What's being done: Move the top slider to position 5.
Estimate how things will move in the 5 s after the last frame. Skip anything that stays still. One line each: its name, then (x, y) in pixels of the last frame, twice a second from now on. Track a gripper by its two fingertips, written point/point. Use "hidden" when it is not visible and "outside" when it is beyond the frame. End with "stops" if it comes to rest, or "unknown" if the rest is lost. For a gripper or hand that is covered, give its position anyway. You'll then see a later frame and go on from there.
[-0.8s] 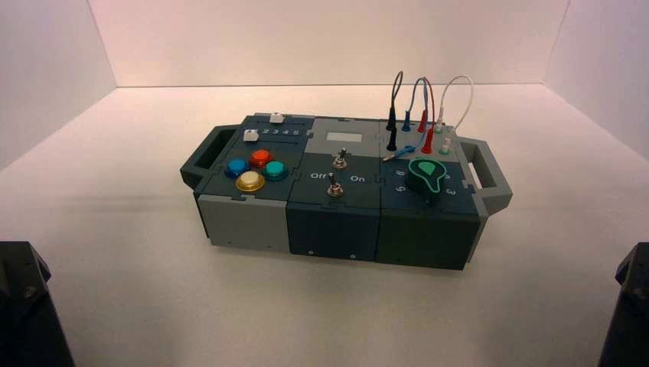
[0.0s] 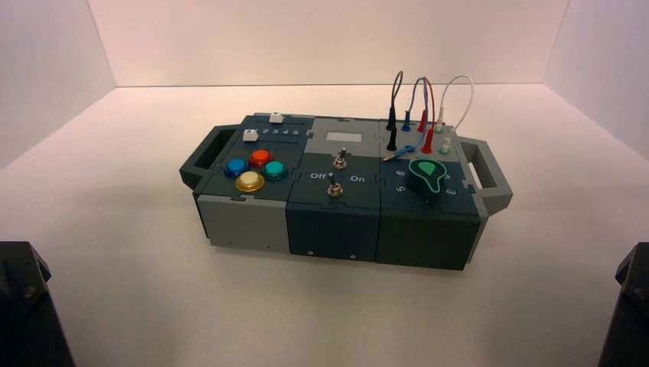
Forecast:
white slider knob: (276, 118) (276, 118) (276, 118) (276, 118) (276, 118) (276, 118) (276, 118) (280, 118) (286, 118) (290, 119) (294, 119)
robot's left gripper: outside outside (167, 20)/(167, 20) (212, 61)/(212, 62) (244, 86)/(244, 86) (258, 100)/(258, 100) (266, 109)/(266, 109) (275, 111)/(275, 111) (279, 113)/(279, 113) (282, 115)/(282, 115) (287, 116)/(287, 116)
robot's right gripper: outside outside outside outside (425, 5)/(425, 5) (425, 13)/(425, 13) stops

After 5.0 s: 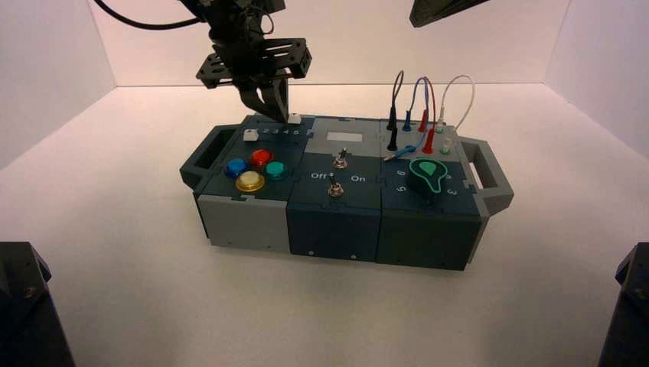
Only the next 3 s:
robot's left gripper: (287, 116)/(287, 116) (290, 117)/(290, 117) (295, 111)/(295, 111) (299, 111)/(300, 111) (302, 109)/(302, 109) (280, 90)/(281, 90) (275, 64)/(275, 64)
robot's right gripper: (421, 15)/(421, 15) (422, 15)/(422, 15) (424, 12)/(424, 12) (424, 12)/(424, 12) (425, 14)/(425, 14) (432, 9)/(432, 9) outside

